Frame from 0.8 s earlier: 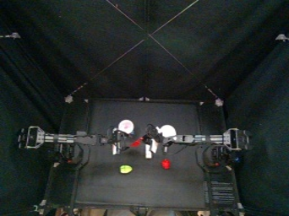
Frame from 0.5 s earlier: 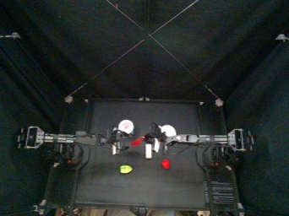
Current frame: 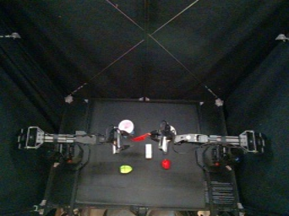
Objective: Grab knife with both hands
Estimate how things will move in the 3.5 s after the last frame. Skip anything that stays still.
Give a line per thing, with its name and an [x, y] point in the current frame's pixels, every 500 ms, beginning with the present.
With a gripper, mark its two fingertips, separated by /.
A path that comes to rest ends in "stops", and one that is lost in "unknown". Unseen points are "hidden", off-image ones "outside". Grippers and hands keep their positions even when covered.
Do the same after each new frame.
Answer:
red plastic knife: [144, 136] [149, 135] [149, 135] [149, 135] [149, 137] [148, 139] [148, 140] [147, 142]
left gripper: [131, 146]/[134, 136] [134, 143]/[137, 135] [136, 139]/[137, 136] [137, 138]/[137, 137] [136, 139]/[136, 138] [135, 140]/[135, 138] stops
right gripper: [149, 135]/[148, 133] [156, 134]/[155, 132] [156, 134]/[155, 133] [156, 134]/[155, 133] [158, 136]/[158, 134] [158, 139]/[158, 137] [159, 142]/[159, 140] [159, 144]/[159, 142]

